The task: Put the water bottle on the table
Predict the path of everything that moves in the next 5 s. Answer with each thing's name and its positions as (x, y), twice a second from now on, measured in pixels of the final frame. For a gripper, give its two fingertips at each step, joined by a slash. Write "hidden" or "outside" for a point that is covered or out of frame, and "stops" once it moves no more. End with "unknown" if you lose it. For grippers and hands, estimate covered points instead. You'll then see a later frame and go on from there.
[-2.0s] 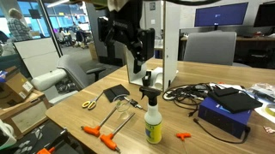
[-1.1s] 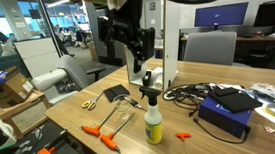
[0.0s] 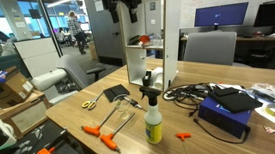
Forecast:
gripper: (134, 22)/(118, 22) (147, 17)/(131, 19) (144, 33)/(130, 35) (149, 36)/(135, 39) (156, 35)/(142, 39) (160, 37)/(146, 42) (161, 40)/(148, 45) (162, 41)/(149, 45) (160, 43)/(155, 45) (159, 44)/(156, 44) (158, 44)/(155, 45)

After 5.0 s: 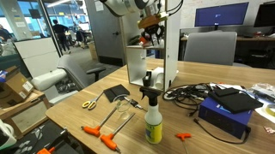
clear plastic water bottle: (155, 40) (161, 42) (160, 44) (152, 53) (146, 75) (150, 91) (156, 98) (159, 101) (161, 104) stops
gripper: (158, 44)/(155, 45) (165, 46)/(162, 47) (165, 46)/(162, 46) (150, 59)/(147, 60) (142, 81)/(139, 81) (149, 97)/(146, 96) (156, 101)/(154, 101) (158, 106)/(154, 104) (165, 104)/(151, 99) (166, 83)/(150, 80) (152, 49)/(135, 49)

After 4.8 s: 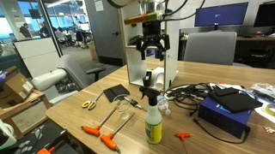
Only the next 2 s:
gripper: (161, 61)/(144, 60) (136, 36)/(118, 38) (111, 36)/(93, 38) (89, 43)/(78, 40) (85, 46)/(75, 42)

